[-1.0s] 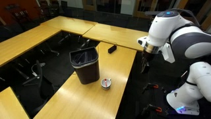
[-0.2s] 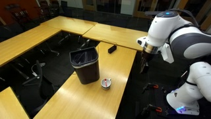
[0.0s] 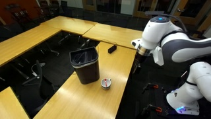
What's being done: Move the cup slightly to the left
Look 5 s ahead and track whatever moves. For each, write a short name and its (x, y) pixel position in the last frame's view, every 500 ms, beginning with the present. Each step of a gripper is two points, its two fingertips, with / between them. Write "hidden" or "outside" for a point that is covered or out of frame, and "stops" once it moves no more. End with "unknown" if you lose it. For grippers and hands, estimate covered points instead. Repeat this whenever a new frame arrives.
gripper: (135, 65)/(134, 74) (117, 73)/(114, 80) (109, 78)/(105, 85) (108, 78)/(104, 85) (107, 84)/(104, 90) (105, 85)/(102, 91) (104, 87)/(103, 89) (103, 88)/(103, 88) (99, 94)/(99, 95) (97, 101)/(97, 102) (97, 99)/(96, 102)

